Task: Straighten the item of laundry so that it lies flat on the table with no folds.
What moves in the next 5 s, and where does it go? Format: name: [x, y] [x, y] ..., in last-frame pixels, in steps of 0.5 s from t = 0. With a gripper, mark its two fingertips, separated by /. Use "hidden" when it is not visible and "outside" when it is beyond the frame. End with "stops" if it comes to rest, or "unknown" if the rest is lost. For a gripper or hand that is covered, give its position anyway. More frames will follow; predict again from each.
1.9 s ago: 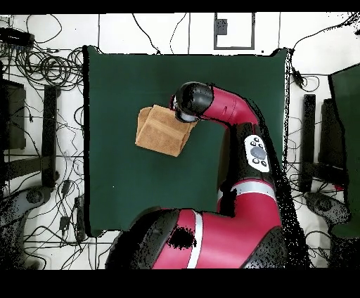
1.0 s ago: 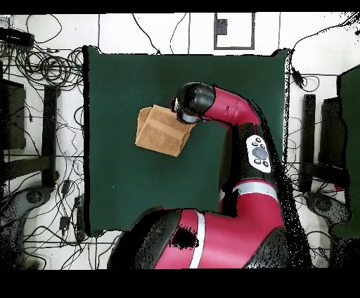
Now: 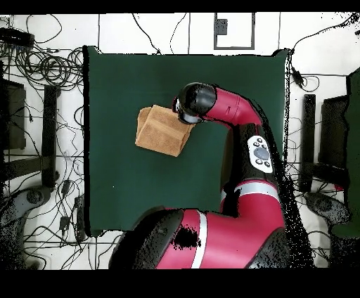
gripper: [186, 109]/[186, 109] [181, 108]/[191, 110] [180, 108]/[191, 110] [179, 109]/[190, 111] [180, 108]/[191, 109] [182, 107]/[193, 108] [183, 106]/[194, 108] [184, 106]/[195, 108] [185, 103]/[196, 105] [185, 104]/[196, 105] [184, 109]/[194, 111]

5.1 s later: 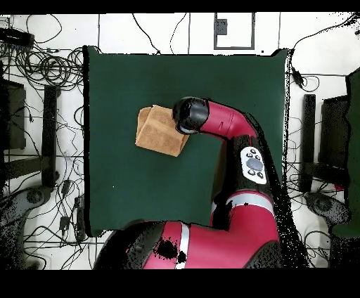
gripper: [183, 113]/[193, 115] [181, 111]/[191, 113] [182, 110]/[192, 112] [184, 110]/[194, 112] [184, 110]/[194, 112] [189, 110]/[189, 110] [189, 109]/[189, 109] [191, 106]/[191, 106] [195, 98]/[195, 98] [212, 108]/[212, 108] [230, 105]/[230, 105]

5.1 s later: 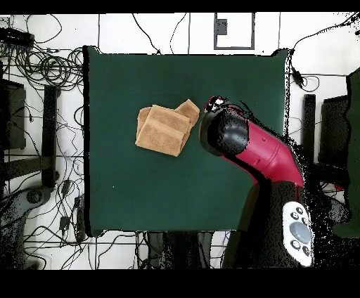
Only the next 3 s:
gripper: [230, 102]/[230, 102] [222, 92]/[222, 92] [211, 92]/[211, 92] [198, 94]/[205, 102] [192, 100]/[198, 109] [195, 96]/[201, 106] [193, 87]/[198, 97]

